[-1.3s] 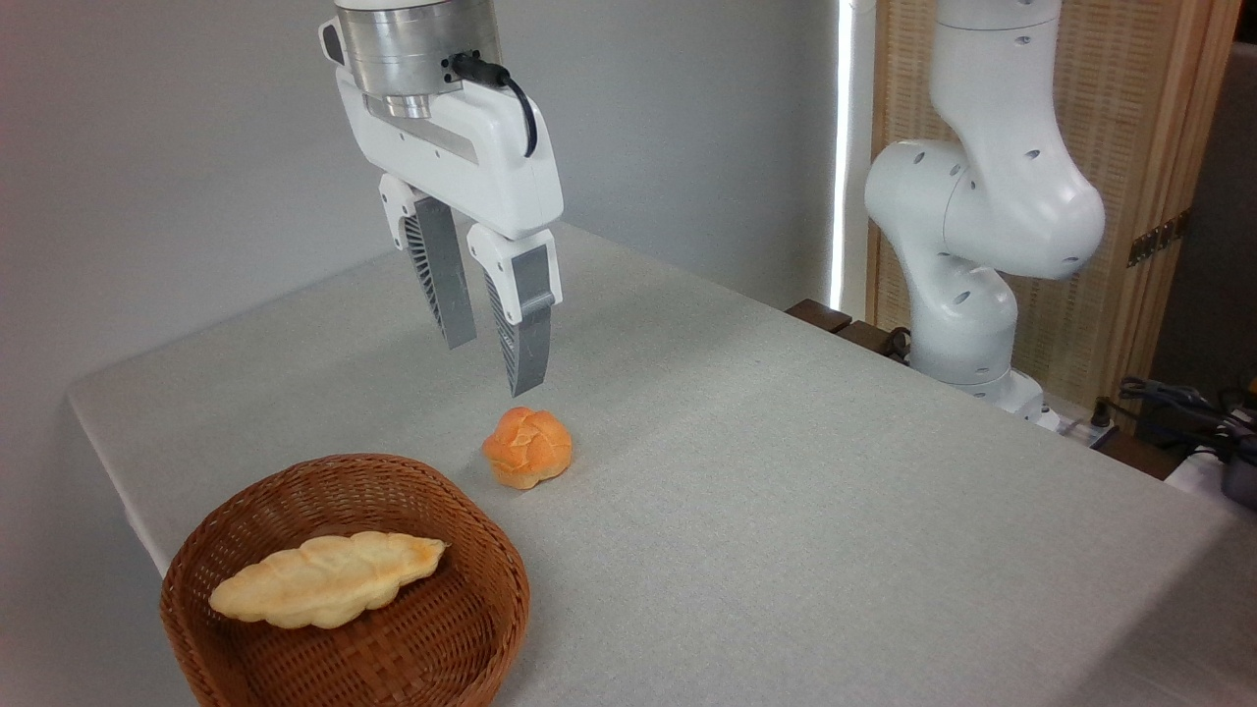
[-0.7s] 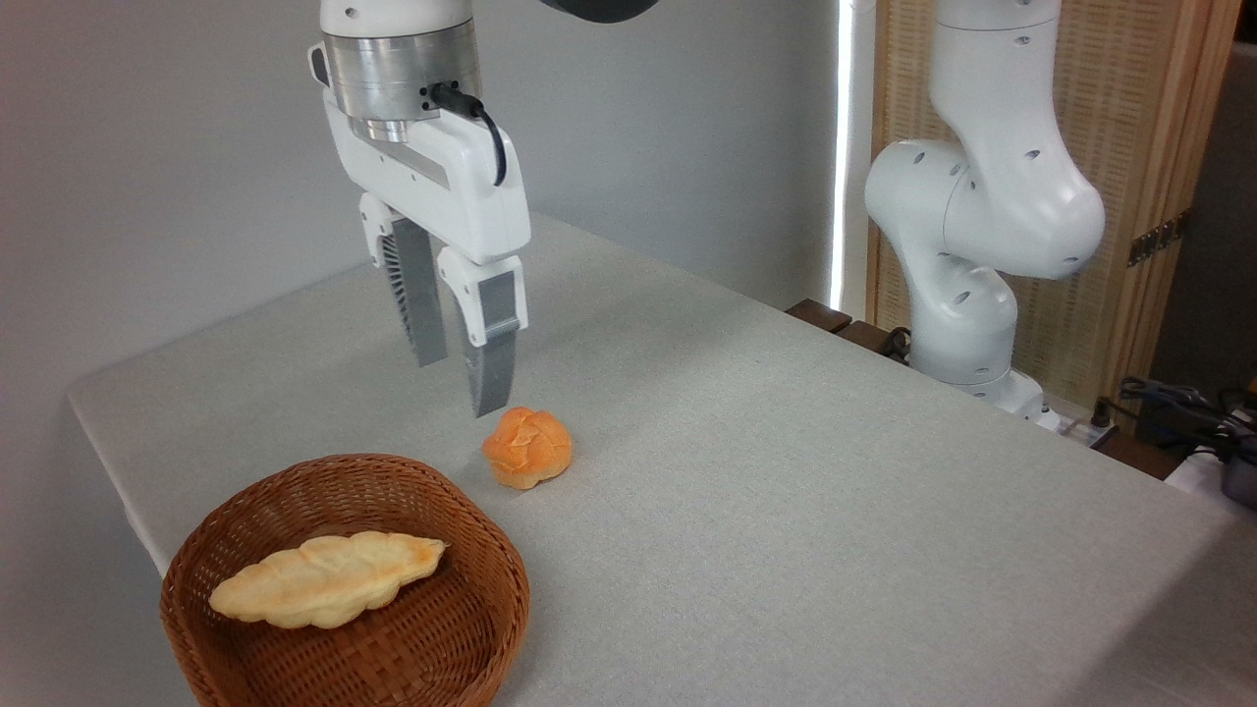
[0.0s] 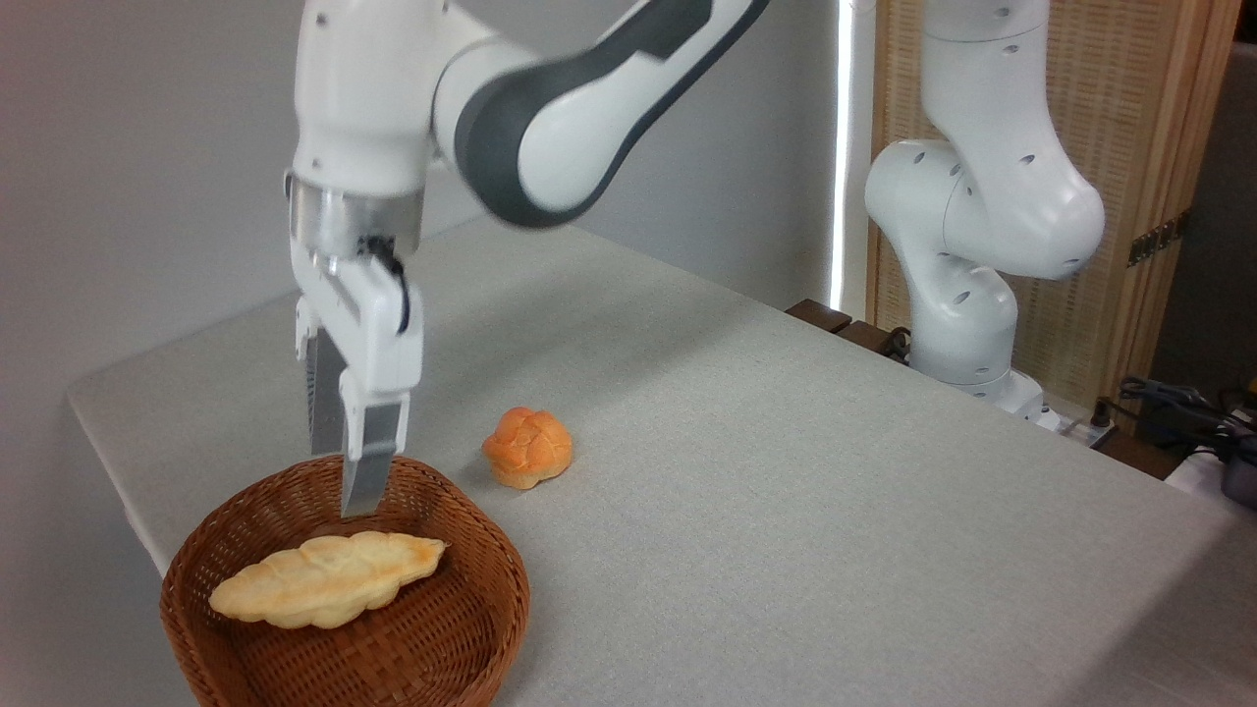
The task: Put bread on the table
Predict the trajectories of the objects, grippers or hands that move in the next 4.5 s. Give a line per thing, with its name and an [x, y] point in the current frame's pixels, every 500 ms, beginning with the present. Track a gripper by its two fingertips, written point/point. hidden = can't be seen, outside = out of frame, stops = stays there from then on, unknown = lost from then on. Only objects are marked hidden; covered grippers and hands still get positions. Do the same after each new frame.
long pale bread loaf: [326, 579] [326, 579] [322, 585] [306, 539] [363, 504] [528, 487] [627, 475] [627, 470] stops
robot gripper: [328, 454]/[359, 513] [332, 534]/[348, 589] [326, 558]/[338, 615] [308, 511]/[321, 559] [355, 472]/[374, 514] [503, 446]/[533, 484] [573, 415]/[615, 451] [528, 379]/[580, 414] [483, 342]/[545, 377] [456, 320]/[524, 355]

